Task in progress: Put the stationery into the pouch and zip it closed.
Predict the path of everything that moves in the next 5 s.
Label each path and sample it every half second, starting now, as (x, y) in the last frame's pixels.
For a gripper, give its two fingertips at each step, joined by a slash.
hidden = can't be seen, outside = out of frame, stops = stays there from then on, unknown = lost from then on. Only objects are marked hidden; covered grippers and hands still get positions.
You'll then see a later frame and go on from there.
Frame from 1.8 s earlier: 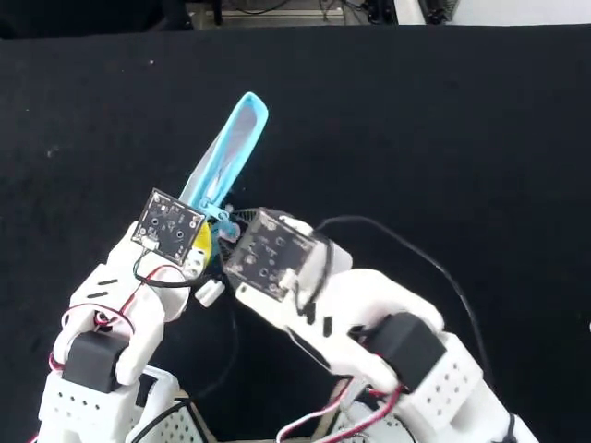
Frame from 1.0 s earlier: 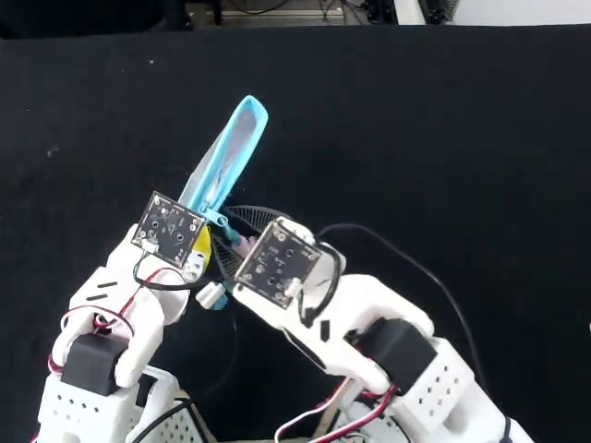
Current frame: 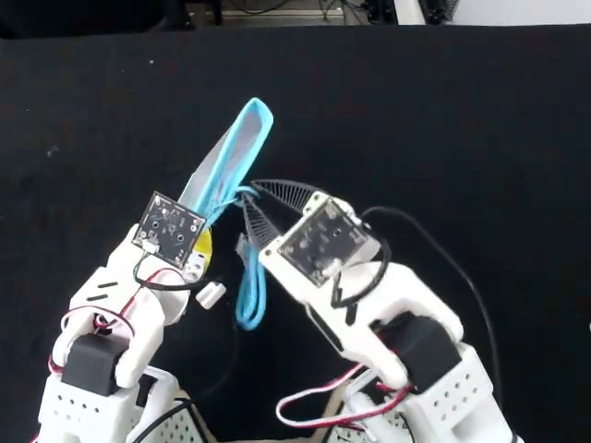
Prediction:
right gripper: (243, 193)/(251, 183) (286, 132)/(294, 126) (295, 114)/(303, 106) (259, 150)/(272, 134) (248, 156)/(263, 143) (264, 136)/(274, 130) (291, 106)/(302, 99) (295, 103)/(308, 96) (256, 152)/(274, 138) (249, 150)/(264, 140) (251, 146)/(262, 139)

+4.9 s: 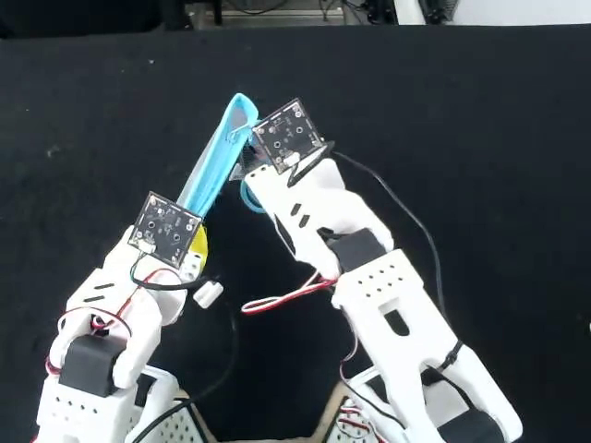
blue mesh zipper pouch: (211, 169) (217, 172) (217, 172) (223, 174) (215, 171) (85, 115) (131, 123) (177, 132) (223, 165) (238, 184) (210, 164)
left gripper: (185, 212)/(198, 219) (188, 214)/(201, 221) (188, 214)/(201, 221) (190, 215)/(203, 221) (185, 212)/(198, 219) (71, 161)/(90, 162) (122, 154)/(139, 157) (173, 148)/(187, 152) (216, 167)/(229, 174) (221, 176)/(232, 181) (186, 157)/(203, 164)
right gripper: (244, 149)/(256, 141) (268, 128)/(277, 122) (276, 96)/(287, 90) (295, 85)/(305, 80) (285, 169)/(311, 155) (329, 196)/(344, 190) (327, 211)/(341, 206) (325, 226)/(339, 222) (324, 231)/(338, 228) stops

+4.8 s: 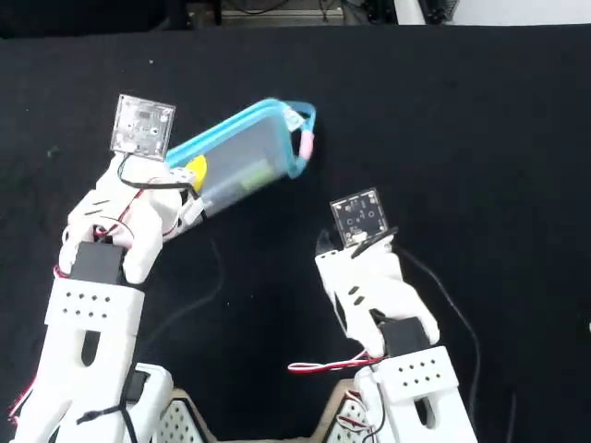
blue mesh zipper pouch: (220, 166) (195, 162) stops
left gripper: (196, 158)/(203, 155) (172, 157)/(202, 178) (154, 190)/(178, 205) (136, 224)/(153, 231) (118, 258)/(128, 258) stops
right gripper: (323, 230)/(337, 226) (323, 230)/(337, 226) (328, 247)/(341, 243) (333, 265)/(345, 261) (338, 282)/(349, 278) (360, 276)/(370, 274) (382, 271)/(392, 269) (399, 266)/(409, 266) stops

